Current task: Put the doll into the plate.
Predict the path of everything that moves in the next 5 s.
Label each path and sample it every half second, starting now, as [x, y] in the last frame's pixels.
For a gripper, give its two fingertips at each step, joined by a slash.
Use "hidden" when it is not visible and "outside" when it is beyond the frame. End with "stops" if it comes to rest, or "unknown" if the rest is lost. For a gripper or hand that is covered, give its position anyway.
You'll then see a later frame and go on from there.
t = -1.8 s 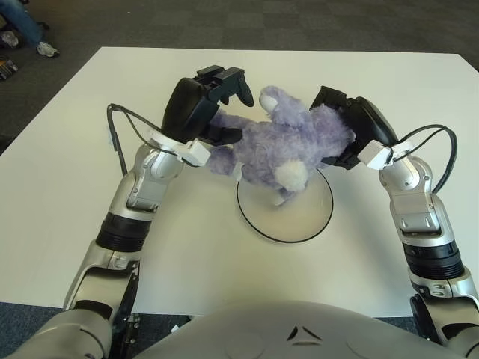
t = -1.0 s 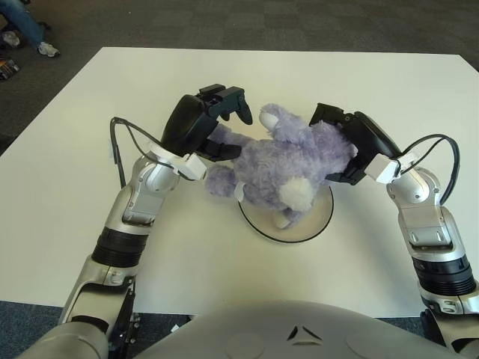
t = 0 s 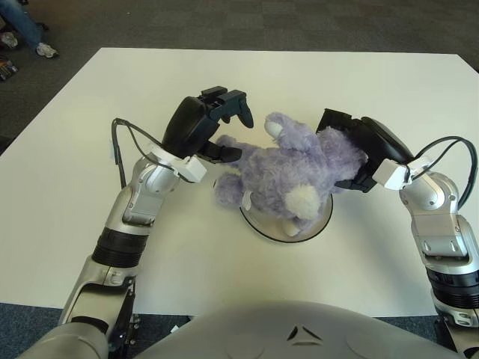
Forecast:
purple plush bunny doll: [294, 171] [297, 156] [297, 156] [299, 154] stops
left gripper: [242, 153]/[251, 127] [242, 154]/[251, 128] [241, 155]/[251, 130] [241, 154]/[251, 130] [240, 151]/[249, 126] [237, 143]/[243, 119] [233, 134]/[238, 111] [224, 121]/[226, 101] [214, 110]/[213, 95] [209, 108]/[207, 92] [204, 110]/[199, 93]
right gripper: [335, 184]/[316, 136] [329, 179]/[320, 127] [328, 177]/[314, 119] [327, 177]/[313, 114] [331, 172]/[320, 106] [341, 159]/[337, 93] [351, 147]/[354, 80] [359, 131]/[369, 68] [364, 115]/[378, 65] [366, 109]/[379, 69] [364, 105]/[376, 84]

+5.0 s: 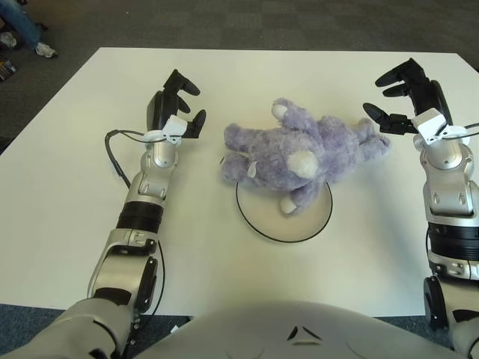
purple plush bunny doll: [299, 153] [300, 153] [300, 153] [300, 153] [297, 156] [295, 158] [290, 164] stops
black-rimmed white plate: [284, 200] [284, 200] [284, 200] [284, 200] [280, 203] [277, 205] [269, 211] [264, 210] stops
left gripper: [204, 110]/[199, 93] [205, 113]/[199, 96] [206, 115]/[200, 99] [207, 117]/[201, 101] [209, 120]/[205, 103] [211, 123]/[208, 106] [213, 125]/[210, 108] stops
right gripper: [364, 105]/[376, 84] [367, 99]/[378, 92] [363, 111]/[369, 106] [358, 121]/[361, 118] [353, 127]/[353, 122] [348, 132]/[345, 126] [349, 143]/[344, 136] [352, 153]/[348, 146] [352, 151]/[350, 145] [356, 139]/[356, 134] [369, 116]/[368, 112]

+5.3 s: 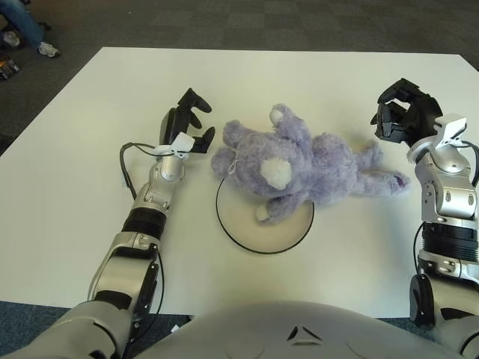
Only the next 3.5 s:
left gripper: [214, 127]/[211, 111] [207, 124]/[206, 110] [200, 121]/[201, 110] [192, 118]/[195, 110] [192, 118]/[195, 110] [194, 119]/[197, 111] [196, 121]/[198, 113] [198, 123]/[200, 114]
right gripper: [380, 105]/[378, 102] [375, 110]/[372, 107] [370, 115]/[366, 112] [365, 120]/[361, 117] [365, 121]/[362, 119] [363, 123]/[360, 120] stops

